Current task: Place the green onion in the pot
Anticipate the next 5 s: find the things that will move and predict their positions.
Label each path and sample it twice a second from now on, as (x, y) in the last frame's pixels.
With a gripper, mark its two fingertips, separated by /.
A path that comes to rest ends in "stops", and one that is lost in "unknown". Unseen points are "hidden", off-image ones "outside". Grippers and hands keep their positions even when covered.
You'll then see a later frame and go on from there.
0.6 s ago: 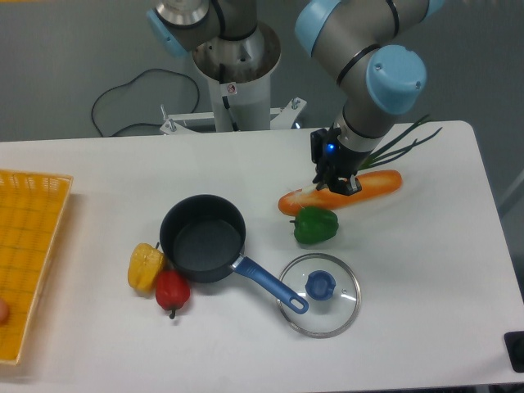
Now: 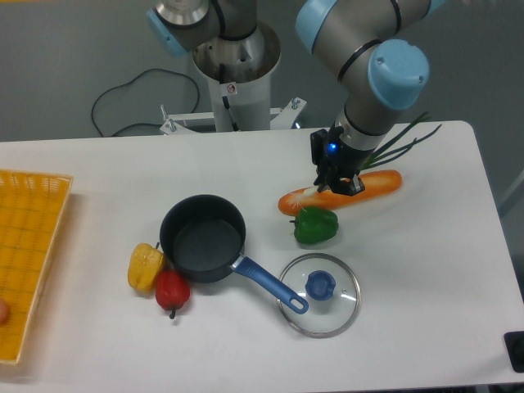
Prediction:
green onion: (370, 157) (333, 164) (296, 170) (256, 175) (226, 189) (209, 197) (199, 213) (191, 237) (188, 246) (189, 252) (189, 257)
gripper: (320, 187)/(320, 186) (299, 196)/(298, 195) (255, 204)/(254, 202) (218, 217)/(216, 215) (186, 242)/(184, 241) (171, 248)/(169, 247) (166, 264)/(164, 263) (159, 291)/(156, 290) (154, 299)/(152, 298) (156, 302)/(154, 301) (157, 310)/(154, 309)

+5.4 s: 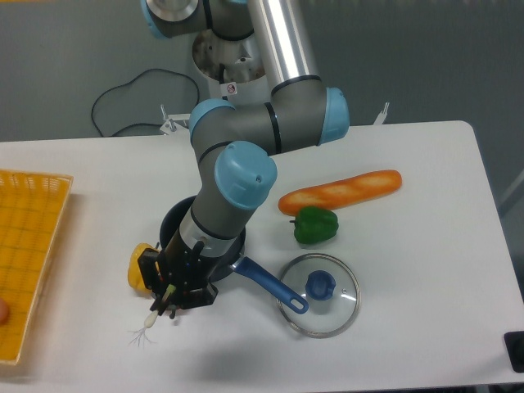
gripper: (159, 313)/(156, 311) (161, 315)/(158, 312) (160, 315)/(156, 313) (156, 315)/(152, 313) (152, 316)/(149, 314) (152, 318)/(146, 315) (154, 320)/(147, 315) (157, 320)/(144, 312) (168, 324)/(137, 303) (191, 321)/(146, 294) (244, 301)/(201, 274)

